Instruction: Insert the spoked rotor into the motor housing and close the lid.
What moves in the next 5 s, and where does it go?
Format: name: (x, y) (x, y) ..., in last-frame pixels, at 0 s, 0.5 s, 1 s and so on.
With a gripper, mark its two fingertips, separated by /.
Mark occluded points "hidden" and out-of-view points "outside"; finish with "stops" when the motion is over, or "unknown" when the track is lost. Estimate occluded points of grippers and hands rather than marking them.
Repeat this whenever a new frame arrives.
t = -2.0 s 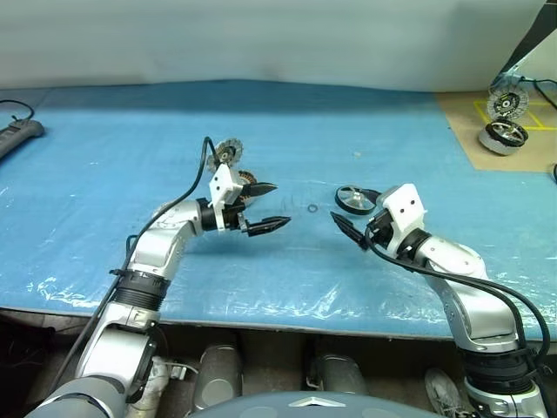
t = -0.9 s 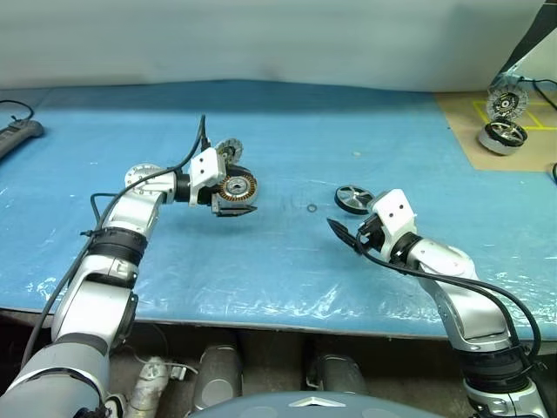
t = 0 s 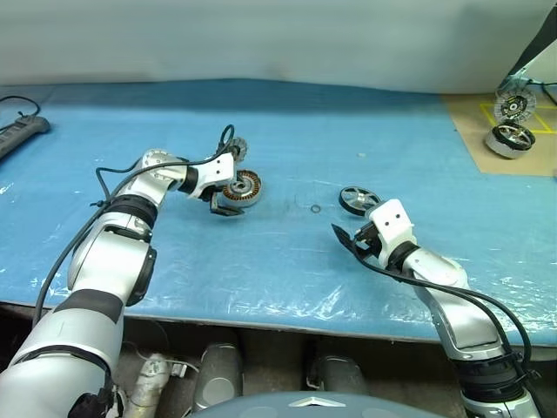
motor housing with copper coils: (241, 189) (243, 190) (247, 195) (255, 205) (258, 212) (253, 212) (248, 212) (246, 211) (243, 211) (245, 209) (254, 206)
round gray motor lid: (230, 153) (231, 155) (236, 160) (245, 169) (249, 175) (243, 176) (238, 176) (237, 175) (235, 175) (239, 173) (252, 169)
spoked rotor: (359, 201) (359, 201) (359, 201) (359, 201) (359, 201) (354, 200) (347, 197) (346, 197) hidden hidden hidden
left gripper: (243, 183)/(245, 212) (248, 188)/(248, 213) (250, 197)/(249, 213) (263, 209)/(261, 226) (272, 214)/(270, 232) (251, 224)/(248, 242) (229, 227)/(232, 242) (226, 241)/(231, 255) (234, 233)/(240, 247) stops
right gripper: (332, 224)/(367, 207) (330, 225)/(365, 210) (327, 227)/(361, 212) (327, 226)/(361, 212) (324, 224)/(357, 207) (305, 226)/(324, 201) (271, 241)/(270, 202) (244, 237)/(245, 194) (253, 238)/(247, 197) (251, 230)/(249, 205) (255, 225)/(255, 203)

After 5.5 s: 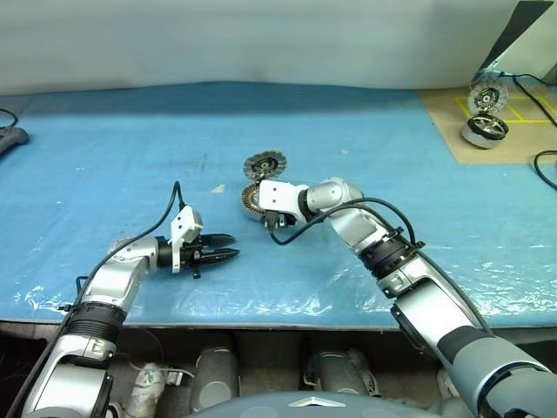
small metal washer: hidden hidden (312, 207) (311, 207) (309, 207) (308, 207) (292, 205) (275, 202) (262, 201) stops
left gripper: (235, 239)/(240, 252) (238, 236)/(243, 250) (243, 233)/(247, 247) (252, 230)/(258, 243) (255, 231)/(262, 243) (257, 232)/(265, 243) (253, 232)/(261, 243) (249, 232)/(257, 244) (245, 233)/(253, 244) (251, 226)/(260, 238) (257, 221)/(266, 233)
right gripper: (259, 220)/(260, 200) (268, 214)/(274, 189) (279, 206)/(294, 174) (290, 216)/(310, 192) (289, 216)/(310, 197) (292, 215)/(310, 203) (280, 210)/(294, 200) (269, 205)/(278, 197) (260, 201)/(265, 196) stops

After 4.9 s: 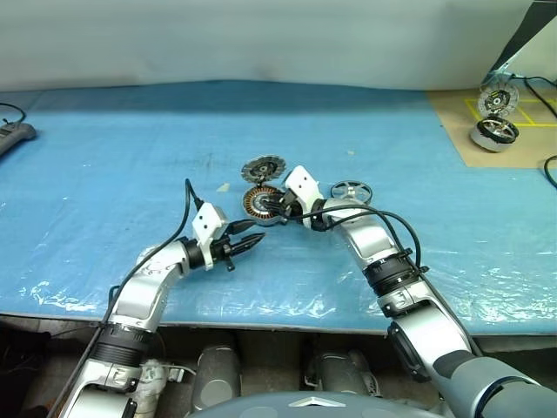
spoked rotor: (352, 194) (352, 194) (352, 194) (352, 194) (352, 194) (352, 195) (355, 195) (352, 195) (353, 195) (361, 198) (320, 186)
left gripper: (256, 221)/(265, 233) (255, 223)/(264, 235) (252, 226)/(261, 237) (252, 228)/(259, 240) (254, 227)/(262, 239) (256, 227)/(264, 239) (259, 226)/(266, 239) (269, 214)/(278, 227) (265, 218)/(272, 230) (267, 225)/(276, 237) (256, 230)/(264, 242)
right gripper: (260, 203)/(268, 197) (258, 208)/(270, 195) (258, 194)/(263, 188) (258, 204)/(261, 200) (258, 199)/(261, 197) (259, 202)/(262, 199) (264, 206)/(267, 202) (349, 184)/(357, 176) (349, 192)/(360, 171) (353, 206)/(361, 193) (316, 191)/(323, 181)

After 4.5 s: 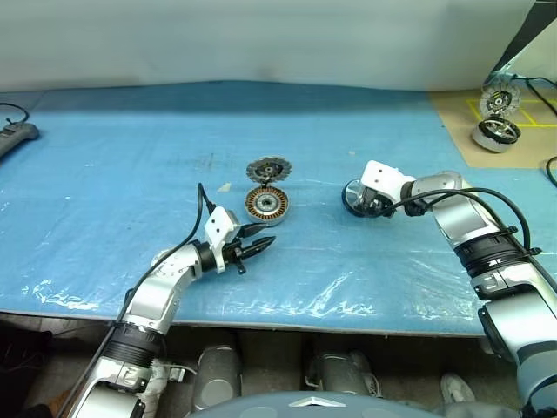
spoked rotor: (361, 198) (320, 186) (285, 192) (273, 197) (272, 197) (264, 199) (265, 199) (265, 199) (266, 191) (266, 187) (271, 196)
left gripper: (267, 225)/(276, 237) (256, 230)/(264, 242) (247, 226)/(256, 238) (251, 225)/(260, 238) (256, 221)/(265, 234) stops
right gripper: (353, 206)/(361, 193) (316, 191)/(323, 181) (284, 195)/(289, 187) (272, 200)/(278, 193) (269, 202)/(276, 191) (261, 206)/(269, 190) (261, 205)/(268, 188) (259, 205)/(267, 186) (264, 195)/(270, 182) (265, 189)/(271, 181) (269, 197)/(274, 190)

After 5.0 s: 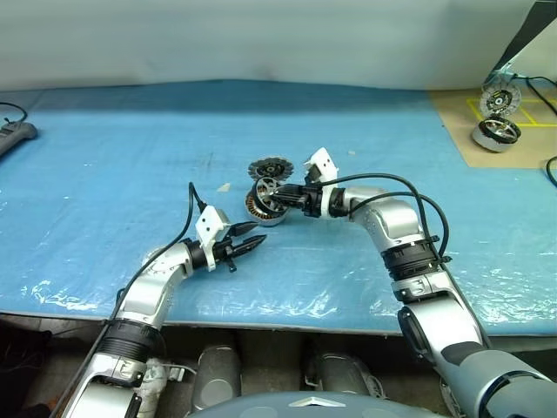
round gray motor lid: (271, 169) (270, 169) (270, 169) (271, 169) (274, 169) (275, 170) (277, 172) (279, 191) (277, 195) (273, 196) (268, 200)
left gripper: (258, 223)/(266, 235) (259, 224)/(268, 235) (257, 223)/(266, 235) (249, 214)/(258, 226) (255, 187)/(263, 197) (282, 179)/(287, 185) (309, 171)/(312, 174) (294, 225)/(295, 229) (279, 234)/(280, 238) (266, 230)/(267, 233) (244, 245)/(246, 249)
right gripper: (269, 197)/(274, 190) (265, 201)/(281, 187) (259, 195)/(266, 188) (260, 198)/(263, 194) (277, 203)/(280, 199) (299, 215)/(301, 212) (320, 228)/(323, 226) (325, 227)/(328, 224) (313, 204)/(315, 201) (291, 183)/(294, 179) (266, 199)/(269, 196)

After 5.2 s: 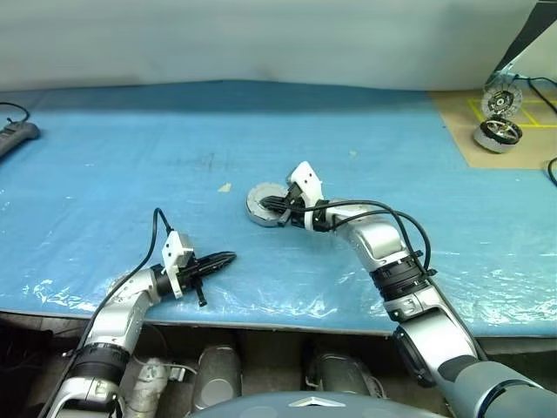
motor housing with copper coils: (267, 207) (268, 209) (266, 210) (263, 209) (263, 209) (260, 208) (254, 207) stops
round gray motor lid: (267, 200) (268, 202) (267, 201) (264, 201) (263, 201) (260, 202) (254, 202) stops
left gripper: (234, 253)/(237, 256) (221, 242)/(223, 245) (227, 232)/(229, 235) (246, 220)/(249, 224) (236, 209)/(239, 213) (242, 207)/(244, 210) (240, 204)/(243, 208) (239, 203)/(242, 206) (227, 193)/(229, 196) (199, 169)/(203, 172) (178, 151)/(181, 152)
right gripper: (259, 203)/(263, 199) (258, 195)/(272, 183) (256, 194)/(277, 176) (257, 206)/(276, 184) (255, 210)/(273, 187) (252, 209)/(270, 188) (245, 209)/(262, 188) (246, 208)/(262, 188) (250, 206)/(266, 185) stops

